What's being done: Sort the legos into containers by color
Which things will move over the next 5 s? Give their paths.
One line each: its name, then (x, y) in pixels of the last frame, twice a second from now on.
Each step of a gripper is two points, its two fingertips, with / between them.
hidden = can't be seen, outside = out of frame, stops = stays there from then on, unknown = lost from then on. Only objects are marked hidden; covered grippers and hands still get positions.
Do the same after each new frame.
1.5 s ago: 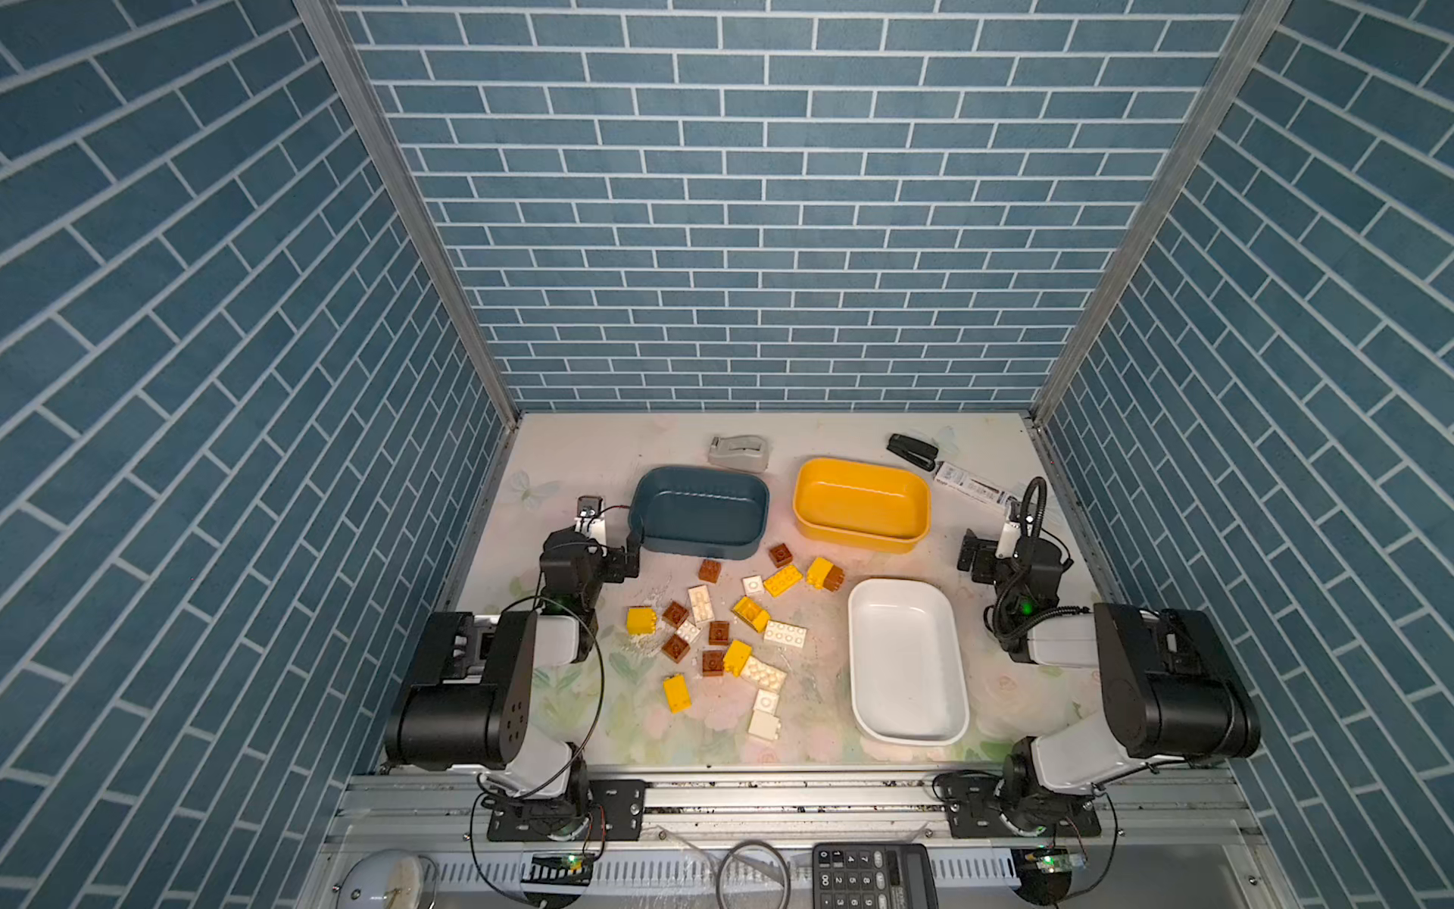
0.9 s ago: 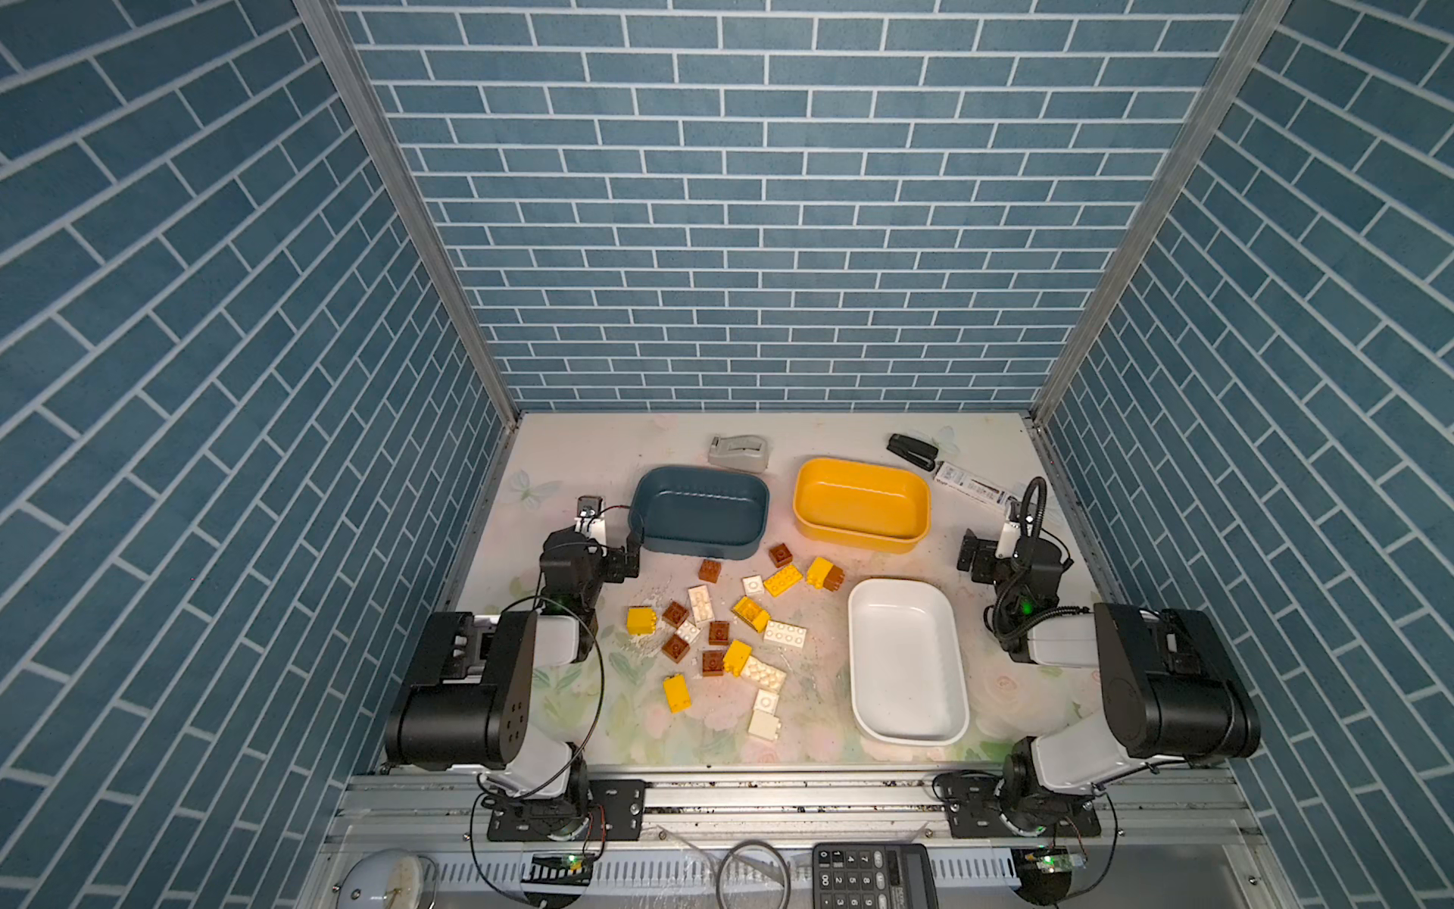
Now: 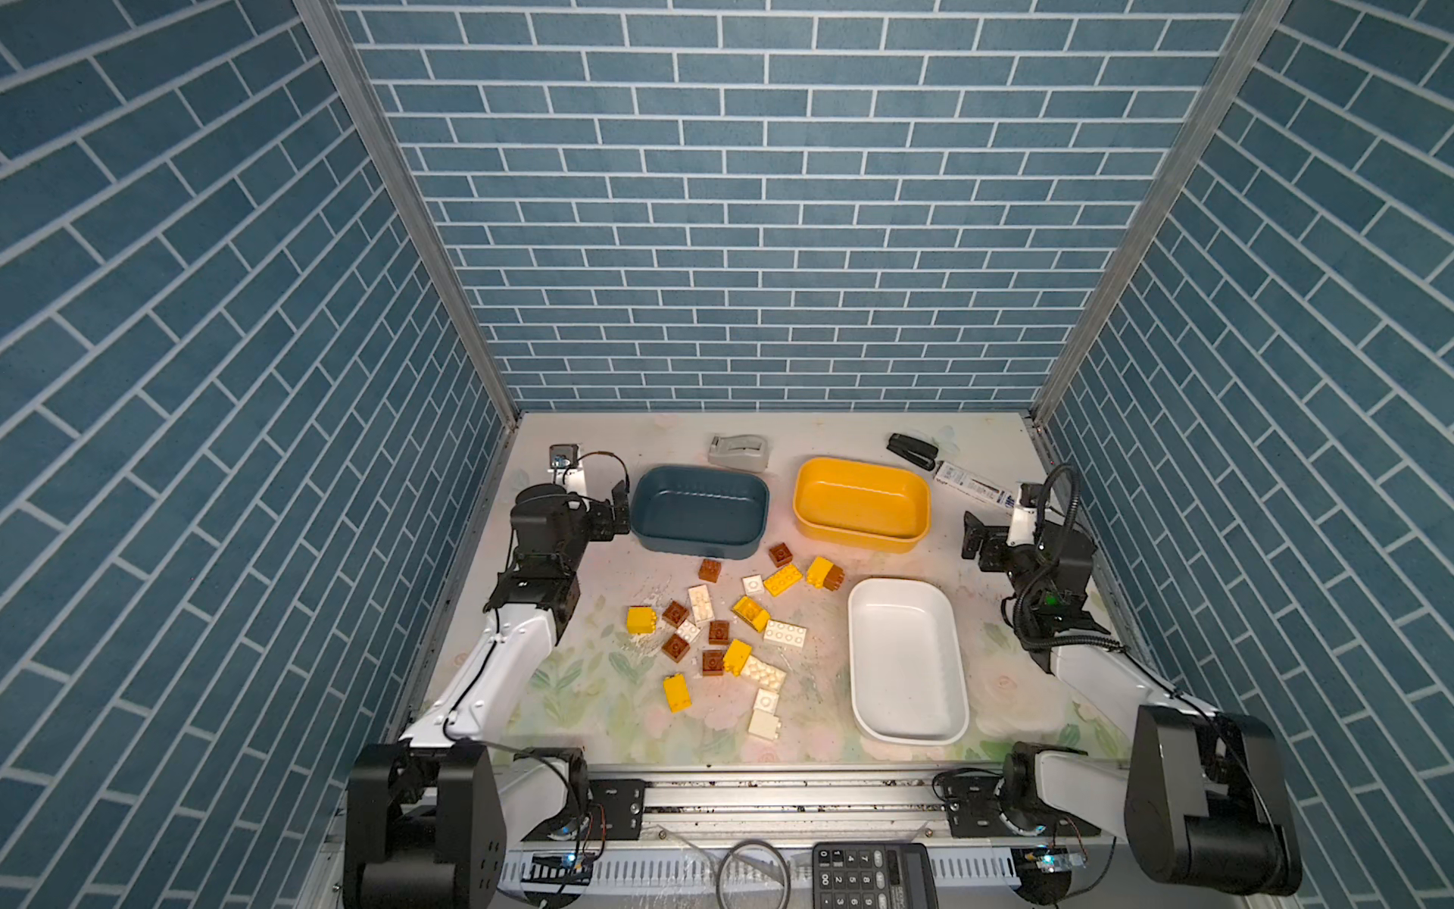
yellow lego brick: (641, 618) (641, 619) (642, 620) (643, 620) (643, 618) (651, 534) (661, 504) (661, 504) (661, 500) hidden (661, 500)
robot's left gripper: (564, 485)/(623, 486) (573, 567)/(626, 542) (600, 634)/(636, 588) (631, 633)/(651, 598) (640, 622)/(650, 607) (637, 521)/(654, 511) (651, 498)/(668, 495) (638, 506)/(678, 500) (635, 579)/(678, 582) (655, 603)/(687, 616) (658, 609)/(684, 621)
robot's right gripper: (971, 512)/(1027, 514) (922, 523)/(966, 509) (864, 543)/(895, 518) (850, 560)/(879, 535) (854, 569)/(884, 543) (849, 552)/(877, 528) (848, 548)/(877, 525) (850, 553)/(880, 531) (849, 555)/(878, 534) (848, 561)/(878, 542) (849, 569)/(879, 551)

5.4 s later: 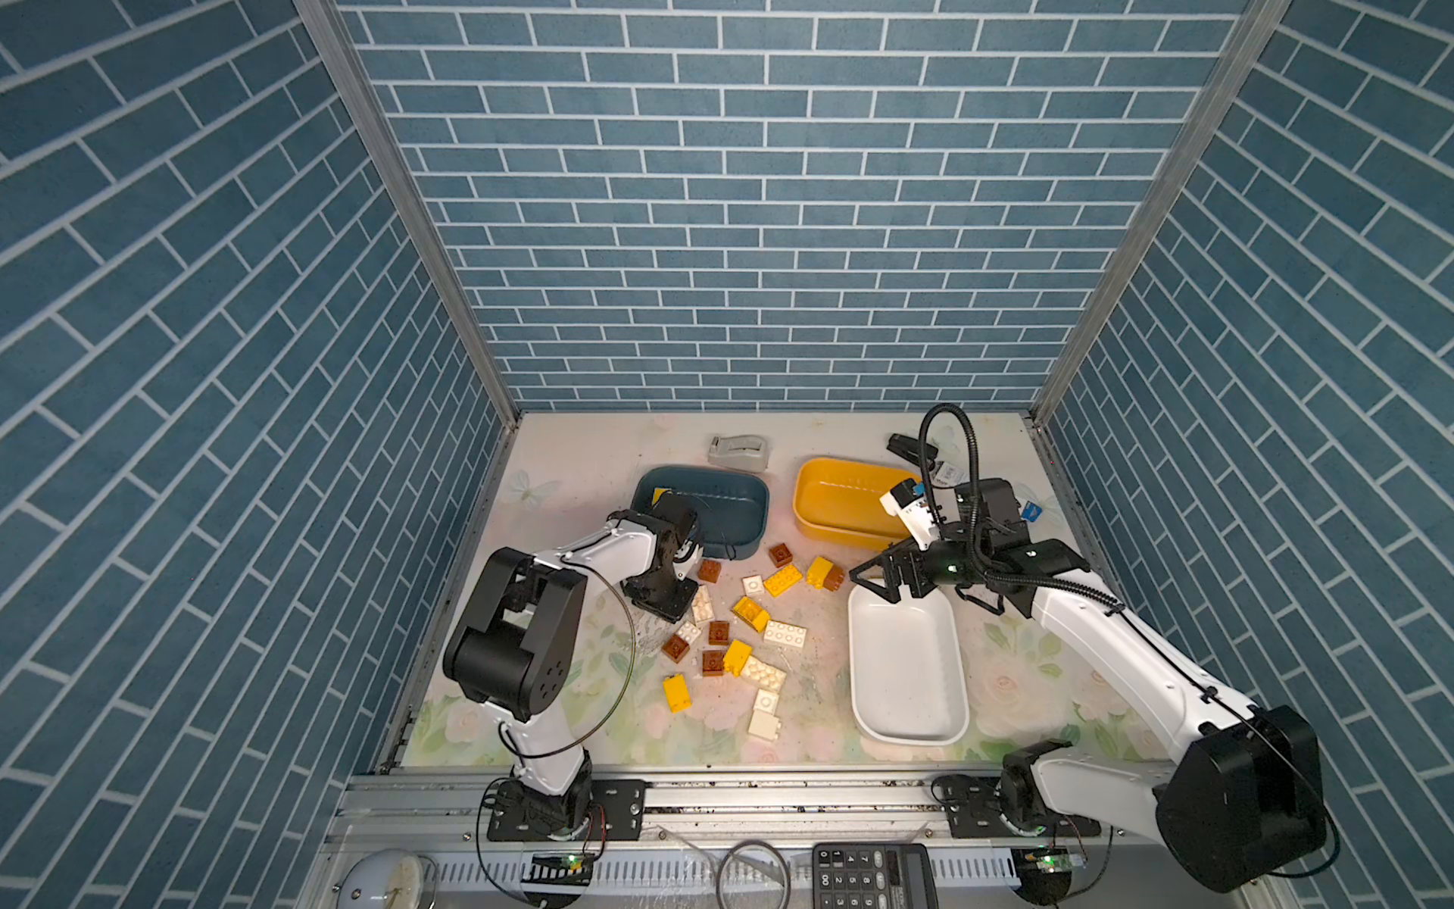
robot's left gripper: (662, 611)/(679, 619) (667, 601)/(683, 607) (706, 547)/(723, 551) (793, 500)/(809, 503) (812, 476)/(829, 479) (784, 476)/(824, 486) (705, 566)/(749, 579) (661, 640)/(700, 657) (658, 646)/(685, 655) (662, 642)/(679, 647) (732, 533)/(749, 537)
robot's right gripper: (849, 573)/(880, 555) (851, 573)/(882, 555) (861, 563)/(895, 547) (882, 543)/(917, 533) (889, 541)/(925, 532) (889, 545)/(925, 536) (880, 551)/(912, 542) (865, 564)/(894, 552) (865, 569)/(895, 558) (865, 570)/(896, 560) (878, 532)/(908, 527)

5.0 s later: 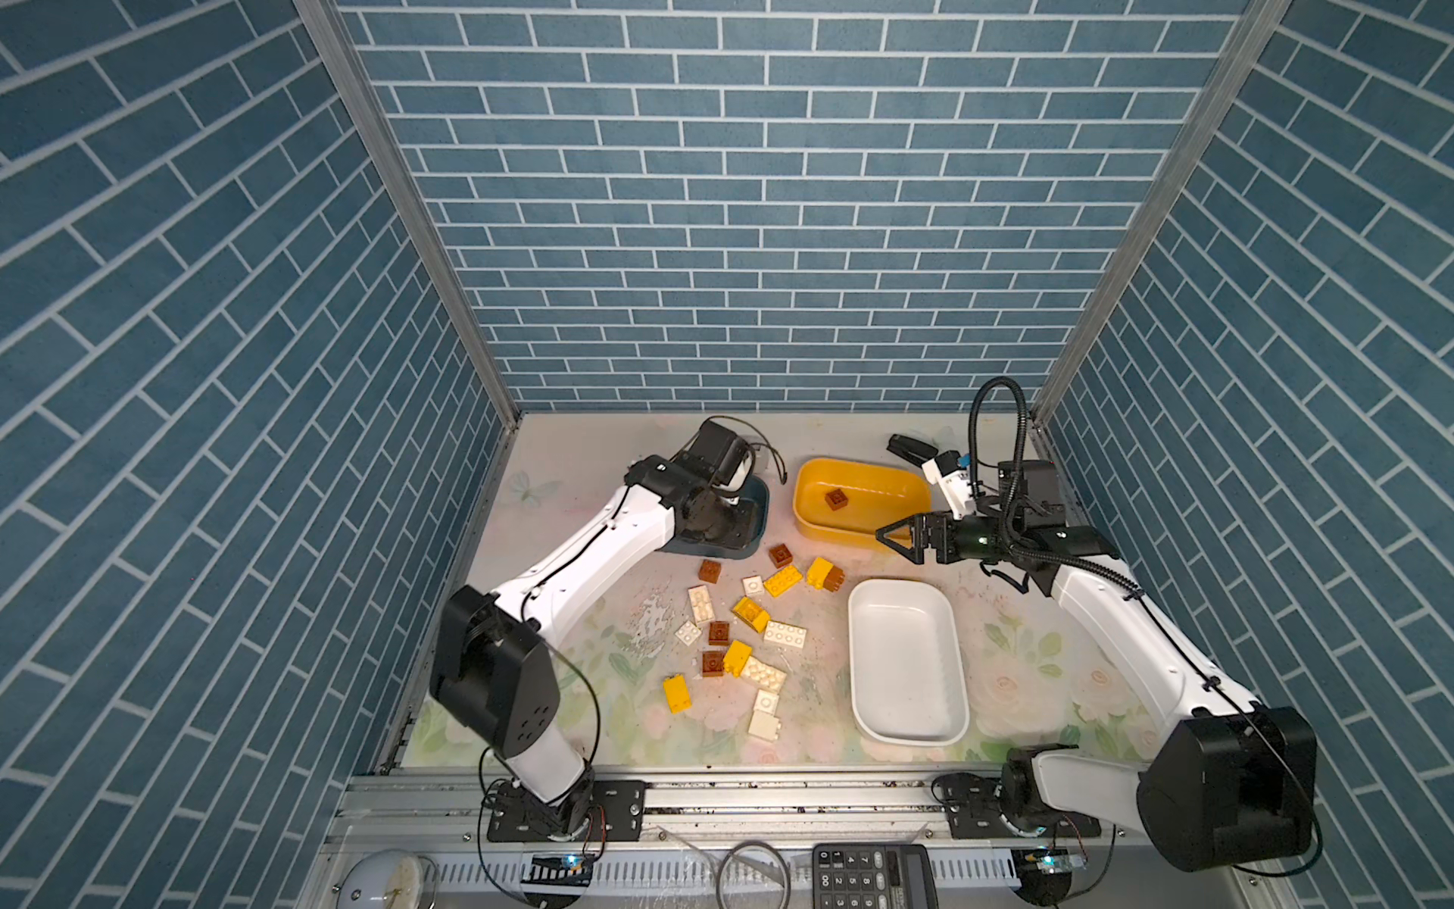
long white lego brick: (700, 602) (700, 602) (700, 602) (700, 602) (700, 602) (700, 604) (707, 587) (777, 568) (848, 598) (868, 618) (872, 622)
robot's left gripper: (732, 533)/(749, 537) (820, 498)/(837, 501) (802, 494)/(838, 502) (734, 540)/(779, 547) (678, 600)/(719, 598) (686, 601)/(713, 599) (695, 590)/(712, 590) (781, 549)/(798, 551) (861, 589)/(877, 595) (864, 596)/(888, 606) (789, 571)/(826, 586)
robot's right gripper: (878, 532)/(908, 527) (888, 524)/(921, 522) (895, 535)/(930, 533) (891, 544)/(922, 542) (862, 556)/(890, 551) (864, 564)/(893, 560) (867, 562)/(899, 558) (896, 548)/(930, 548) (913, 547)/(949, 549) (916, 559)/(952, 564) (908, 566)/(939, 570)

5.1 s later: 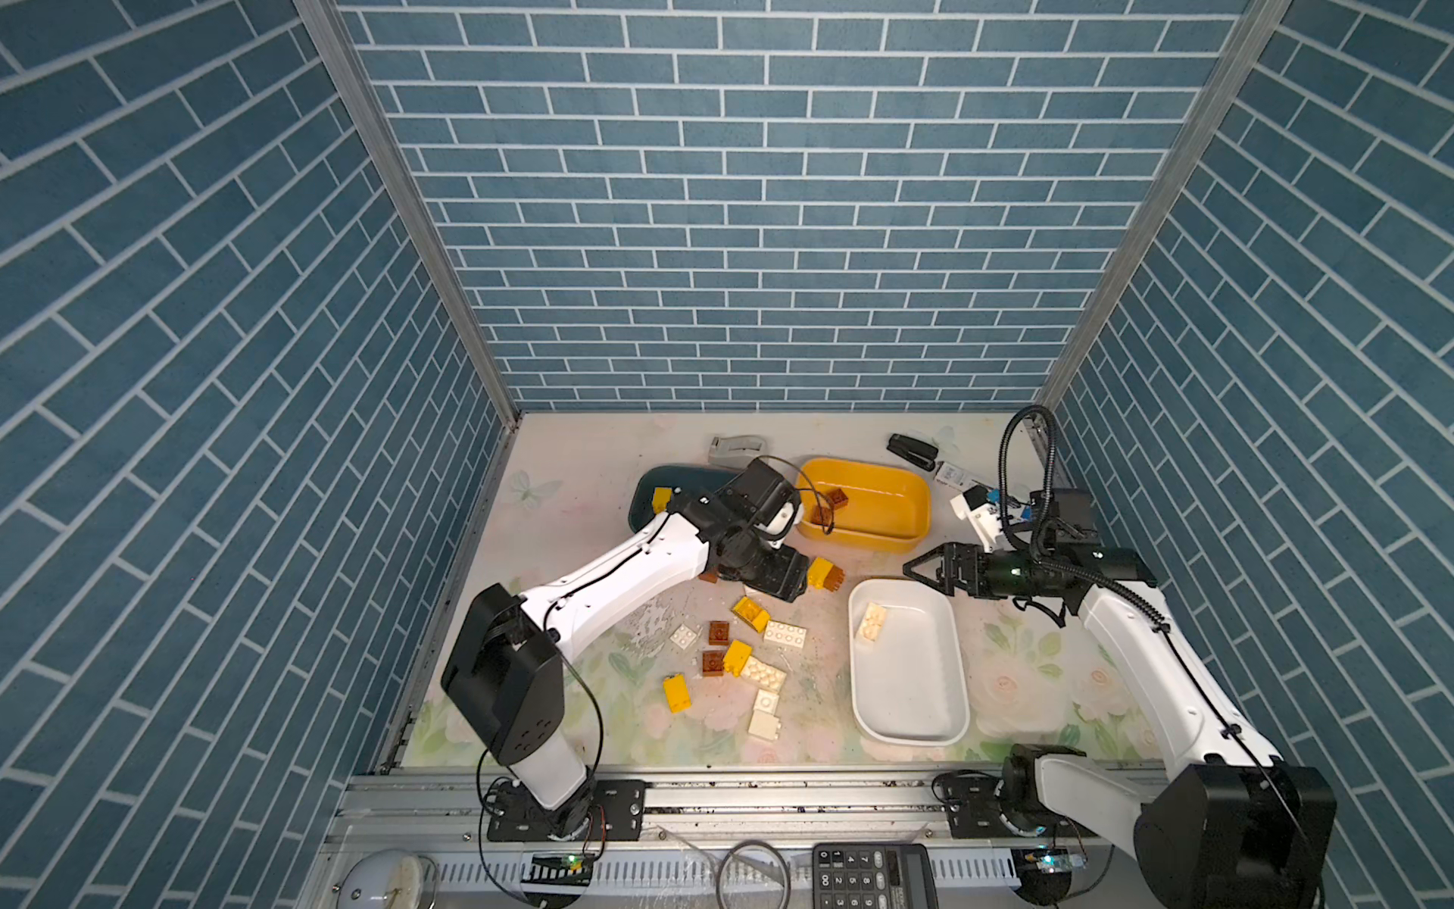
small white lego brick: (682, 636) (682, 636) (682, 636) hidden hidden hidden hidden (893, 668) (907, 672) stops
robot's left gripper: (766, 576)/(805, 590) (660, 627)/(704, 617) (662, 641)/(692, 613) (671, 647)/(689, 630) (690, 604)/(705, 594) (795, 577)/(814, 577) (847, 631)/(866, 637) (854, 636)/(887, 647) (767, 638)/(815, 649) (648, 686)/(697, 679) (658, 702)/(689, 697)
robot's right gripper: (904, 568)/(935, 572) (875, 574)/(904, 575) (875, 574)/(904, 576) (873, 576)/(904, 580) (874, 572)/(905, 575) (899, 558)/(932, 563) (909, 557)/(944, 562) (915, 567)/(952, 571) (910, 570)/(944, 574) (871, 594)/(900, 594) (866, 597)/(895, 599)

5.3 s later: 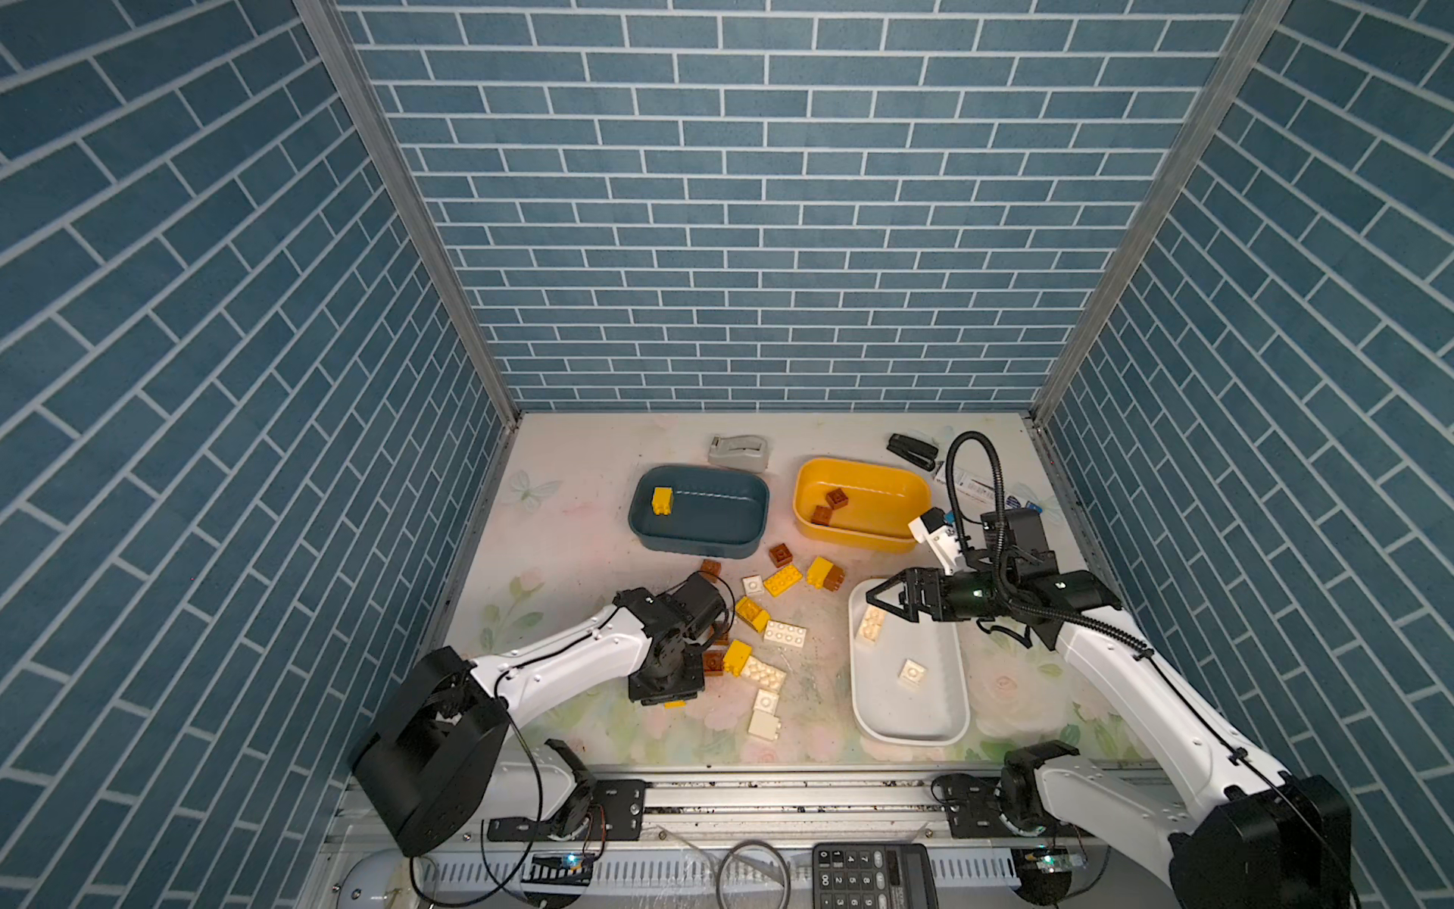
yellow lego brick: (675, 691) hidden (672, 502) (663, 504) (656, 521) hidden hidden hidden (654, 525) hidden hidden
robot's left gripper: (665, 696)/(685, 692) (674, 569)/(694, 569) (674, 504)/(691, 507) (654, 501)/(671, 505) (643, 510)/(668, 518) (659, 507)/(694, 515) (677, 569)/(713, 574) (691, 565)/(725, 571) stops
robot's right gripper: (867, 596)/(896, 597) (860, 569)/(887, 570) (859, 548)/(887, 548) (860, 552)/(890, 553) (859, 555)/(889, 556) (861, 560)/(892, 561) stops

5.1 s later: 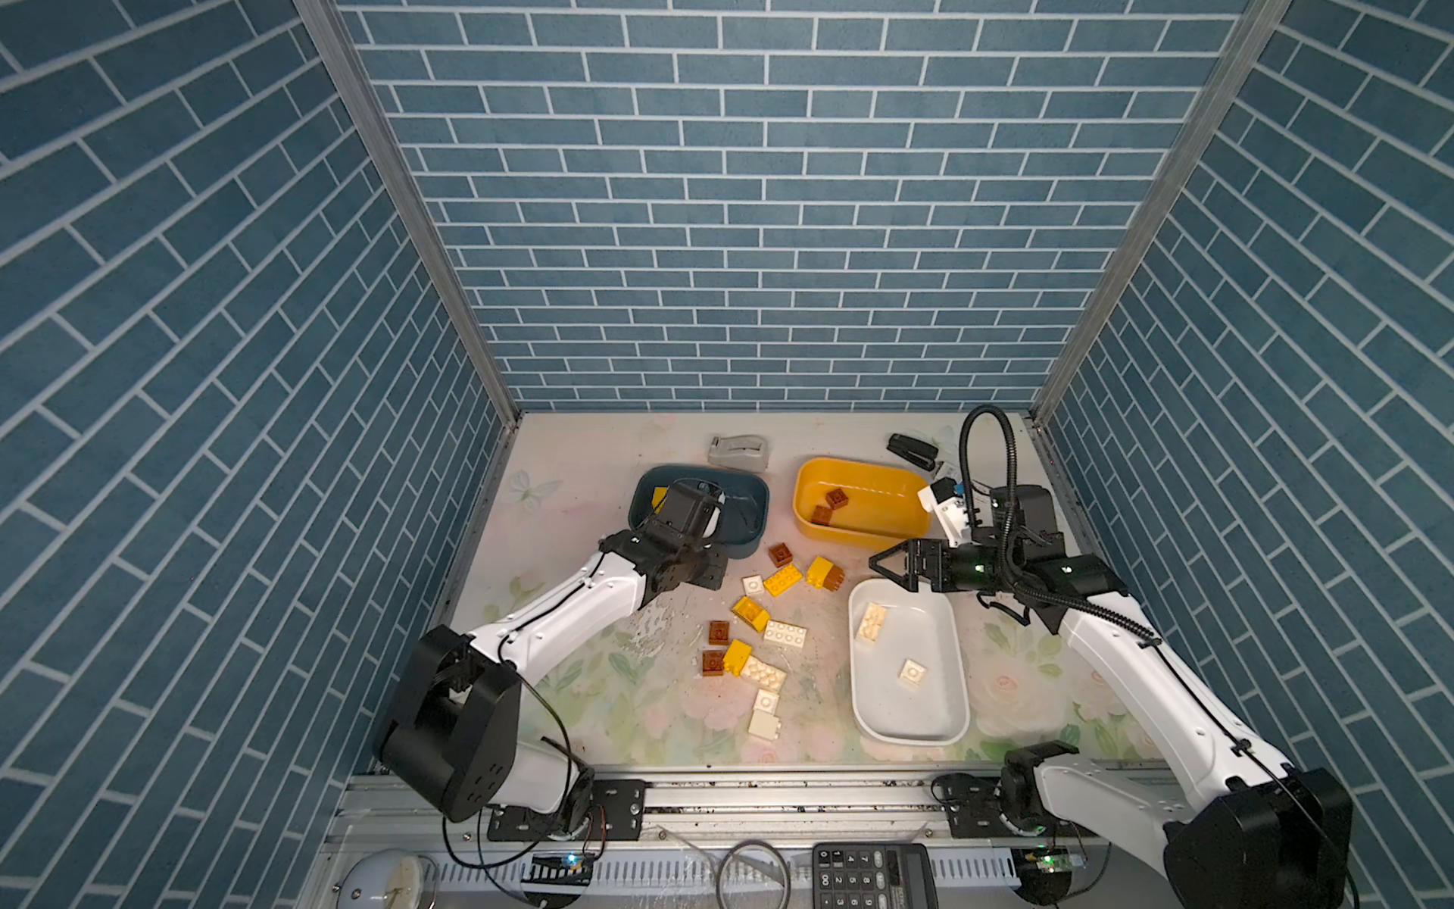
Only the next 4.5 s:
robot's left gripper: (705, 556)/(722, 561) (776, 503)/(793, 507) (810, 481)/(826, 485) (801, 474)/(836, 485) (743, 535)/(785, 546) (695, 624)/(734, 631) (706, 629)/(736, 633) (707, 638)/(726, 641) (731, 592)/(749, 596) (800, 513)/(817, 518)
robot's right gripper: (871, 560)/(903, 561) (876, 544)/(909, 545) (880, 533)/(913, 536) (880, 532)/(914, 536) (875, 545)/(906, 550) (861, 563)/(889, 567) (861, 569)/(889, 572) (861, 571)/(891, 574) (864, 568)/(895, 573) (892, 535)/(923, 544)

